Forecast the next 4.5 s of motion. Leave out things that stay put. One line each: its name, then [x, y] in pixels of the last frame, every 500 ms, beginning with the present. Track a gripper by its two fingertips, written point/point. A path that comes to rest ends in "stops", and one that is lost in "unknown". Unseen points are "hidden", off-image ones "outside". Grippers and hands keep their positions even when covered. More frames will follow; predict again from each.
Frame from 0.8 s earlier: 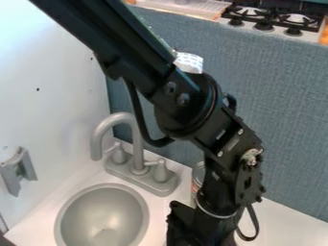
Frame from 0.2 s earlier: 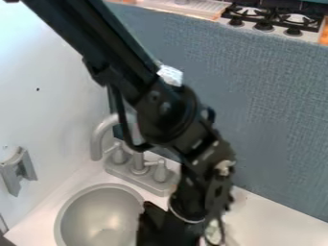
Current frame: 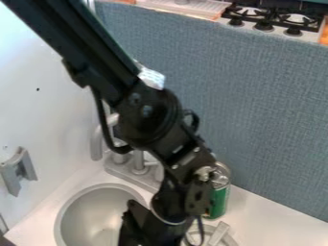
green toy bell pepper: hidden hidden hidden hidden hidden hidden [189, 240] [202, 234] [206, 234] [208, 237]
black robot gripper: outside outside outside outside outside outside [189, 229]/[192, 223] [206, 225]/[203, 216] [209, 226]/[205, 214] [214, 232]/[208, 218]

